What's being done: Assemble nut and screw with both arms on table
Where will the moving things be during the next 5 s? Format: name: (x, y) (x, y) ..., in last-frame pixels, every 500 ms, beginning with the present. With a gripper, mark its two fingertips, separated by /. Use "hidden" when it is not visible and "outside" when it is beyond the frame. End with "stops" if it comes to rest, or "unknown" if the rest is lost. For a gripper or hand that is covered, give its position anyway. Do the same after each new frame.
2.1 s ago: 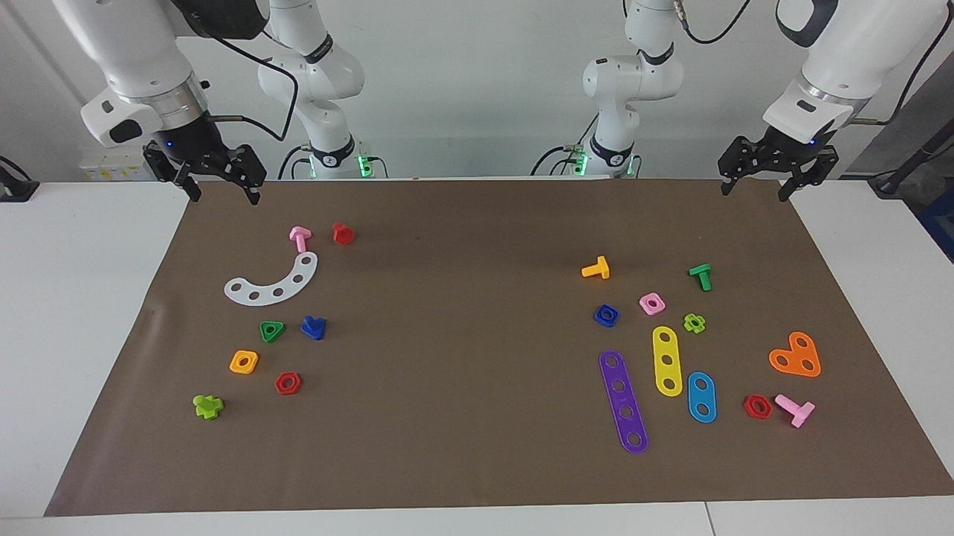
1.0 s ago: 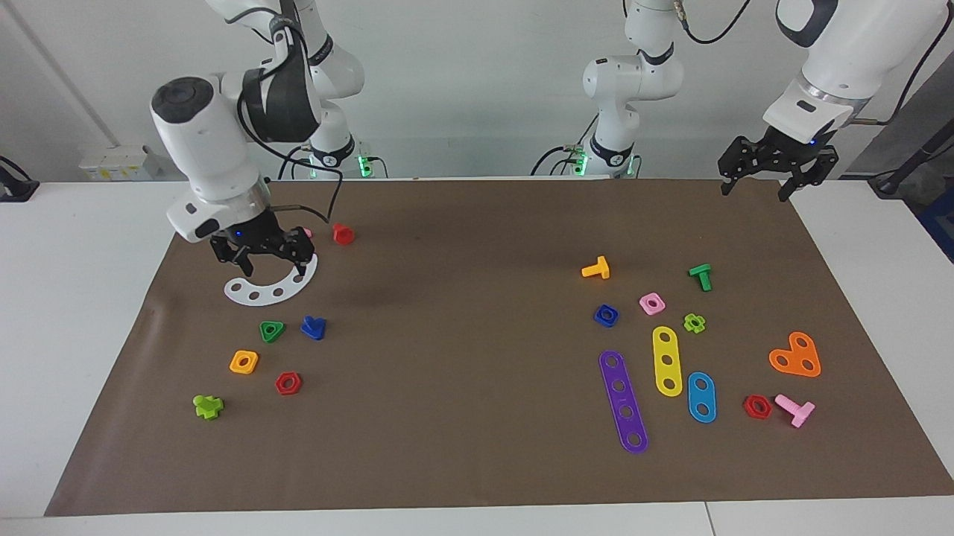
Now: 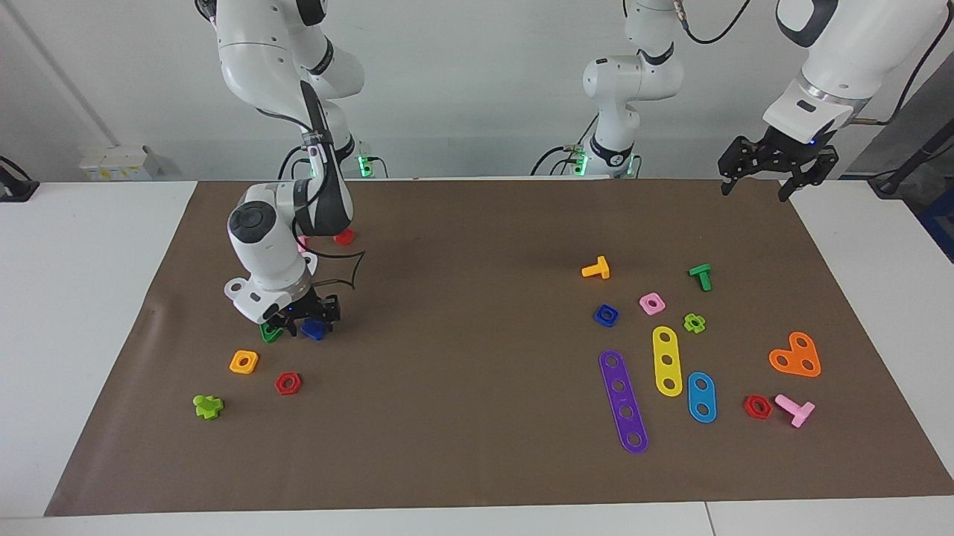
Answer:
blue screw: (313, 328) (313, 328) (314, 328) (317, 324) (324, 316) (442, 305) (487, 311) (508, 317) stops
robot's right gripper: (295, 333)/(328, 328) (297, 332)/(326, 328) (305, 331)/(317, 329) (307, 331)/(315, 330) (339, 308)/(349, 308) (454, 304)/(463, 304) (505, 315)/(513, 315) (504, 319)/(513, 320) (475, 311)/(515, 315) (333, 298)/(381, 307) (226, 253)/(277, 263)

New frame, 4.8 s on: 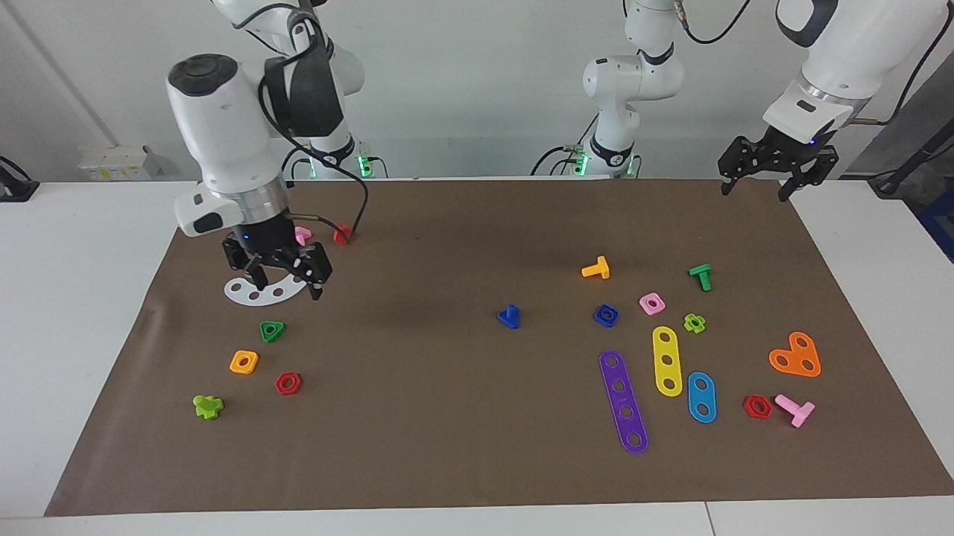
robot's left gripper: (729, 190)/(783, 195) (728, 190)/(781, 195) (729, 198)/(784, 204) (722, 225)/(778, 231) (670, 267)/(720, 273) (639, 295)/(685, 300) (620, 311)/(664, 317) (599, 316)/(640, 322) (589, 313)/(629, 320) (590, 315)/(625, 322) (597, 318)/(617, 322)
robot's right gripper: (261, 286)/(312, 294) (208, 221)/(260, 231) (198, 201)/(252, 206) (203, 201)/(256, 205) (203, 191)/(258, 194) stops

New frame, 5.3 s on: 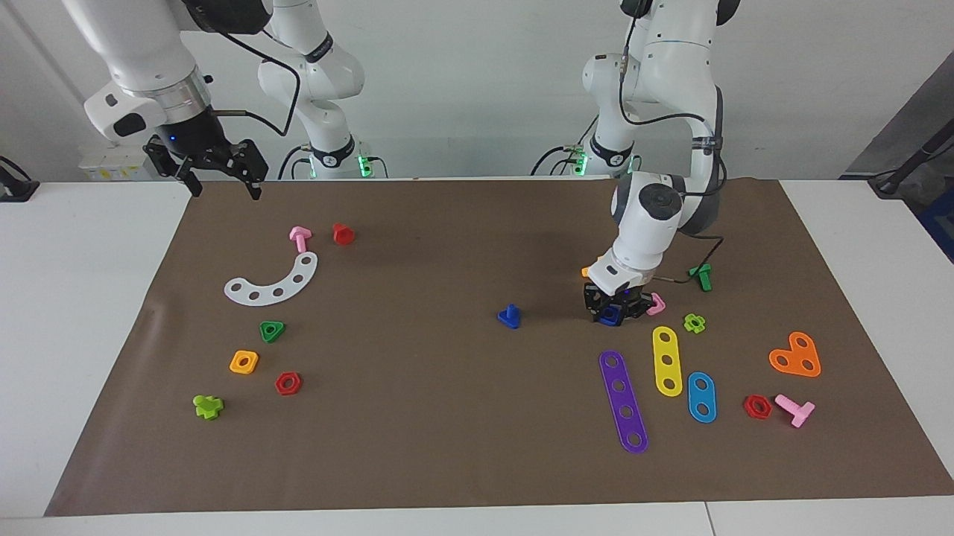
blue square nut: (610, 314) (618, 314) (568, 310) (532, 301) (519, 303) (515, 304) (511, 305) stops
robot's left gripper: (599, 319)/(620, 323) (600, 320)/(622, 323) (554, 315)/(577, 318) (515, 304)/(536, 307) (507, 309)/(528, 313) (500, 310)/(520, 314) (499, 310)/(520, 314) (501, 311)/(521, 315) (503, 312)/(523, 316) (496, 310)/(526, 316) (501, 296)/(543, 304)

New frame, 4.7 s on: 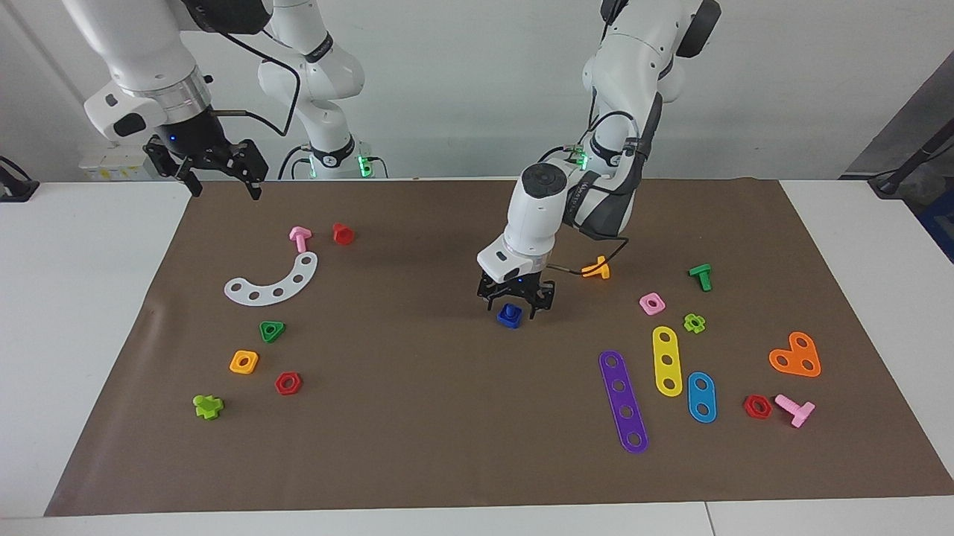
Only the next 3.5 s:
robot's left gripper: (491, 307)/(532, 315) (523, 287)/(567, 293) (583, 272)/(630, 277) (641, 252)/(691, 256) (696, 215)/(749, 217) (723, 195)/(776, 194) (732, 192)/(784, 191) (733, 190)/(785, 191)

